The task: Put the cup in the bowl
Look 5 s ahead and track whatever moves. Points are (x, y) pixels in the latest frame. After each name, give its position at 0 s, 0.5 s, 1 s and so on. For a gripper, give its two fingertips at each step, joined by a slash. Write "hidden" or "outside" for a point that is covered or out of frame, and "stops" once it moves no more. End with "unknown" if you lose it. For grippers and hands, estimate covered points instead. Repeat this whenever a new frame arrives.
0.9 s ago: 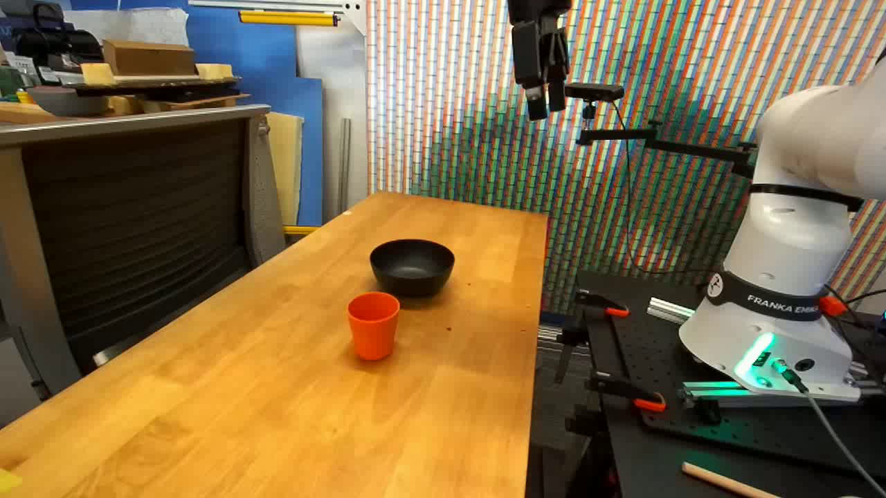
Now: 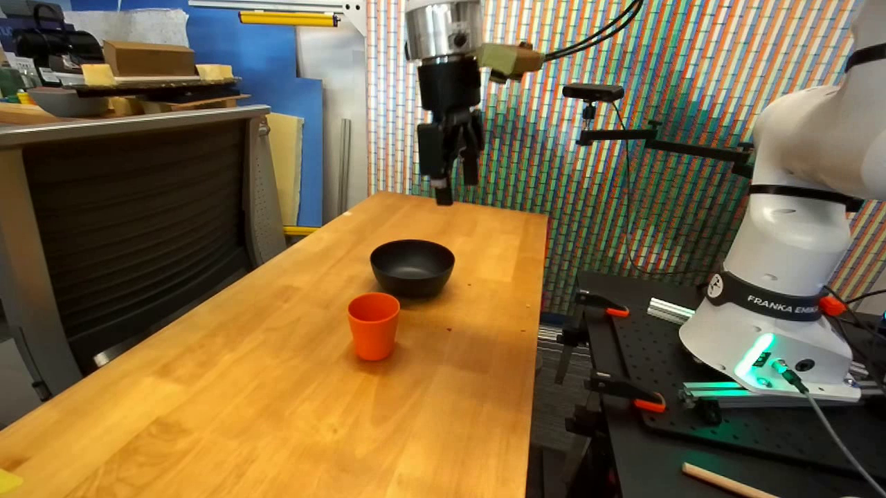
orange cup: (374, 326) (374, 326) (374, 326) (374, 326) (371, 311) (381, 249) (422, 229) (418, 262) stops
gripper: (469, 185)/(445, 205) (426, 243)/(400, 273) (406, 271)/(379, 303) (394, 302)/(380, 318) (389, 306)/(386, 308) (397, 227)/(395, 228) (443, 221)/(440, 222) (438, 257)/(436, 258) (422, 259)/(409, 266) (405, 228)/(371, 242) (434, 205)/(399, 218)

